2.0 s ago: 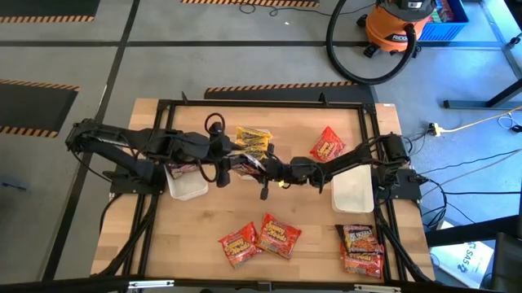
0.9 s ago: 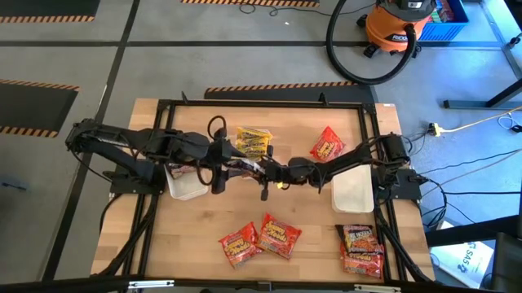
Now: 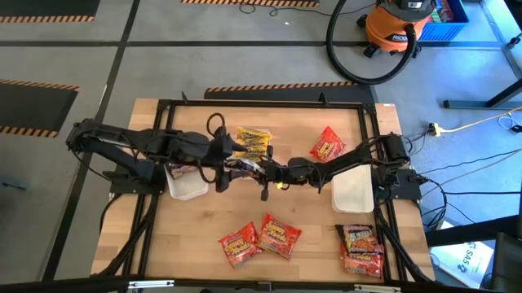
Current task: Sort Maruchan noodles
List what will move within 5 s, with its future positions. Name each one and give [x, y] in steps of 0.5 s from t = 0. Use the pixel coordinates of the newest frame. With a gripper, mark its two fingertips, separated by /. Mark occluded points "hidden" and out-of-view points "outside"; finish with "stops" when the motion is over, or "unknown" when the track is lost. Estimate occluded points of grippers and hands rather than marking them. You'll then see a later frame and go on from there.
black and pink noodle packet: [244, 168] [245, 169] [245, 173] [246, 173] [246, 174] [238, 172] [215, 169] [194, 171] [186, 175] stops
robot's left gripper: [247, 151]/[249, 173] [215, 143]/[219, 163] [235, 161]/[235, 182] [245, 166]/[245, 186] [245, 171]/[245, 180] [239, 168]/[239, 176] [207, 165]/[209, 172] [187, 168]/[190, 174] [183, 169]/[185, 176] stops
robot's right gripper: [241, 171]/[241, 168] [245, 173]/[245, 169] [245, 177]/[245, 174] [245, 178]/[245, 175] [245, 180]/[245, 176] [245, 186]/[244, 170] stops

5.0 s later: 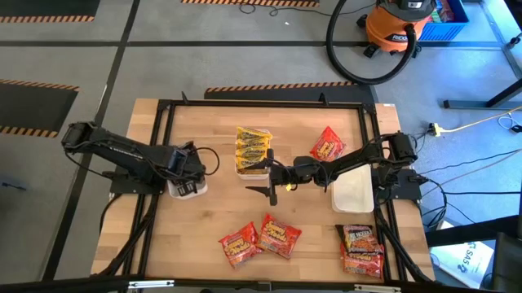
black and orange noodle packet: [358, 240] [358, 240] [358, 240] [358, 240] [358, 240] [358, 240] [358, 240] [357, 240] [357, 240] [342, 230] [318, 212]
robot's left gripper: [182, 169]/[185, 176] [182, 168]/[186, 177] [200, 164]/[204, 173] [242, 178]/[241, 189] [242, 182]/[241, 194] [242, 187]/[240, 198] stops
robot's right gripper: [245, 186]/[244, 170] [245, 187]/[244, 170] [245, 187]/[244, 171] [252, 190]/[251, 175] [298, 215]/[301, 201] [344, 242]/[357, 234] [344, 242]/[359, 236] [343, 241]/[357, 236] [345, 238]/[349, 236] [332, 233]/[332, 233] [304, 209]/[304, 209]

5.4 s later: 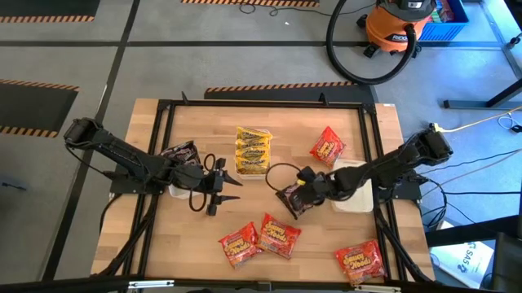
black and orange noodle packet: [299, 199] [299, 199] [297, 199] [296, 201] [293, 204] [293, 205] [295, 207] [297, 210] [298, 213] [298, 216] [293, 212]
robot's left gripper: [242, 186]/[240, 198] [246, 191]/[244, 202] [276, 200]/[276, 211] [285, 195]/[285, 205] [281, 190]/[282, 200] [282, 201]/[282, 211] [283, 199]/[283, 209] [283, 198]/[283, 208] [283, 198]/[283, 207] [283, 197]/[283, 207] [270, 197]/[269, 207]
robot's right gripper: [294, 192]/[294, 192] [295, 189]/[300, 184] [312, 192]/[319, 179] [309, 198]/[314, 186] [300, 212]/[303, 200] [294, 191]/[299, 180] [296, 196]/[300, 188] [297, 205]/[300, 199] [294, 210]/[295, 205] [294, 214]/[294, 210] [291, 211]/[290, 209]

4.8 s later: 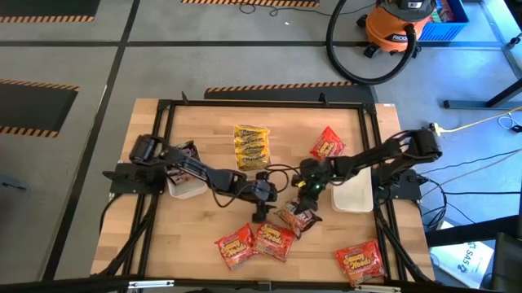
black and orange noodle packet: [298, 216] [286, 206] [274, 194] [270, 195] [269, 196] [269, 195] [270, 193] [265, 188] [259, 181] [259, 176] [259, 174]
robot's left gripper: [277, 197]/[276, 207] [259, 195]/[257, 205] [254, 187]/[254, 198] [258, 183]/[259, 198] [264, 189]/[266, 204] [265, 191]/[266, 199] [264, 191]/[264, 198] [258, 190]/[257, 198] [251, 177]/[250, 185] [251, 175]/[251, 184] [252, 172]/[251, 181]
robot's right gripper: [294, 214]/[294, 211] [285, 206]/[284, 203] [275, 195]/[274, 189] [271, 199]/[270, 193] [269, 199]/[268, 194] [268, 200]/[267, 194] [280, 201]/[278, 188] [292, 198]/[291, 185] [276, 193]/[274, 180] [268, 187]/[268, 173] [254, 189]/[254, 168]

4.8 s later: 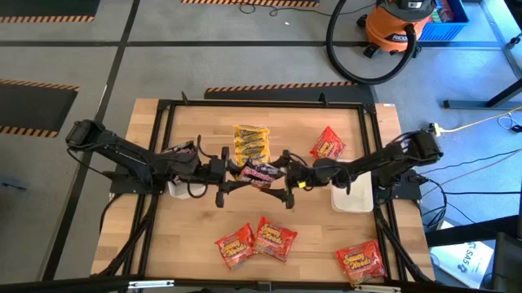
black and orange noodle packet: [259, 174] [259, 173] [259, 176] [258, 177] [258, 178] [258, 178] [254, 177] [250, 175] [240, 174] [207, 173] [188, 176]
robot's left gripper: [252, 174]/[251, 182] [252, 172]/[251, 180] [249, 175]/[247, 186] [243, 162]/[242, 181] [251, 166]/[250, 185] [261, 169]/[260, 187] [257, 173]/[256, 188] [256, 177]/[256, 184] [239, 171]/[239, 178] [202, 171]/[204, 178] [184, 176]/[186, 181]
robot's right gripper: [261, 189]/[260, 169] [252, 184]/[252, 170] [252, 184]/[251, 174] [253, 188]/[253, 178] [254, 189]/[254, 180] [254, 189]/[254, 180] [254, 189]/[254, 180] [254, 192]/[254, 177] [266, 191]/[266, 174] stops

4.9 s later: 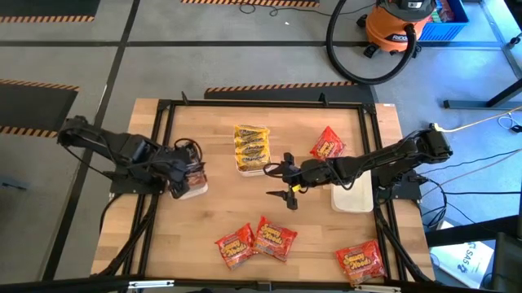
robot's left gripper: [185, 175]/[188, 180] [186, 173]/[189, 179] [186, 176]/[188, 182] [183, 178]/[185, 184] [181, 177]/[184, 183] [182, 179]/[184, 185] [181, 182]/[183, 187] [181, 180]/[185, 188] [182, 180]/[185, 189] [201, 173]/[204, 183] [230, 178]/[230, 189]
robot's right gripper: [266, 192]/[266, 175] [266, 192]/[266, 175] [266, 192]/[266, 175] [266, 192]/[266, 175] [266, 192]/[266, 175] [266, 192]/[266, 175] [263, 194]/[263, 178] [263, 195]/[263, 178] [263, 195]/[263, 178] [265, 193]/[265, 177] [280, 178]/[284, 162]

